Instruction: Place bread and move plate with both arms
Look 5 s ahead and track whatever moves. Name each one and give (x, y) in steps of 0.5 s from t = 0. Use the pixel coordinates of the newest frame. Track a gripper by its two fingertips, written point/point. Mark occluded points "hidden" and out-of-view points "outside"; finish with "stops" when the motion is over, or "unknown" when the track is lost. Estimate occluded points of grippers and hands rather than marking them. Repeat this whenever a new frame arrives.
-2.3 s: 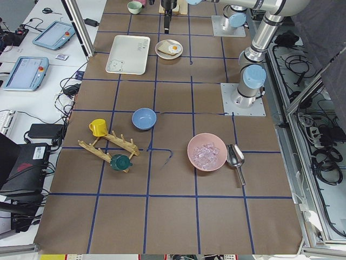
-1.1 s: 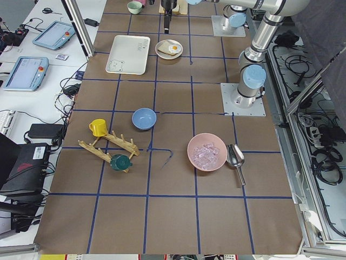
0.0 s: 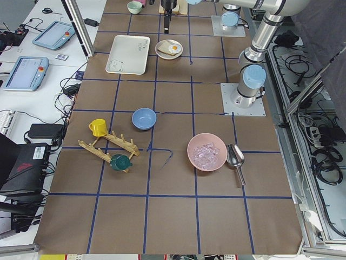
robot's right gripper: outside outside (162, 3)/outside (161, 7)/outside (161, 8)/outside (165, 9)/(166, 1) (171, 7)/outside (174, 9)/(176, 1) (175, 9)/(176, 3) (175, 5)/(176, 3) (176, 3)/(176, 3)

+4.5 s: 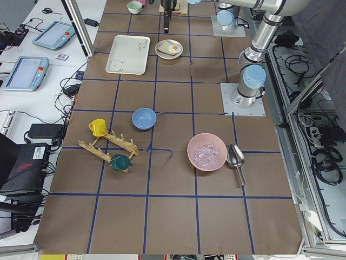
bread slice: (170, 7) (168, 6) (165, 4) (163, 3) (165, 23) (169, 35) (170, 38) (170, 40) (170, 42) (169, 44) (169, 46)
robot's right gripper: (175, 5)/(176, 3) (176, 3)/(176, 3) outside outside (170, 20)/(170, 20) (175, 32)/(175, 31) (175, 36)/(176, 35) (175, 37)/(175, 37) (173, 40)/(175, 35) (168, 38)/(171, 30) (160, 20)/(162, 12)

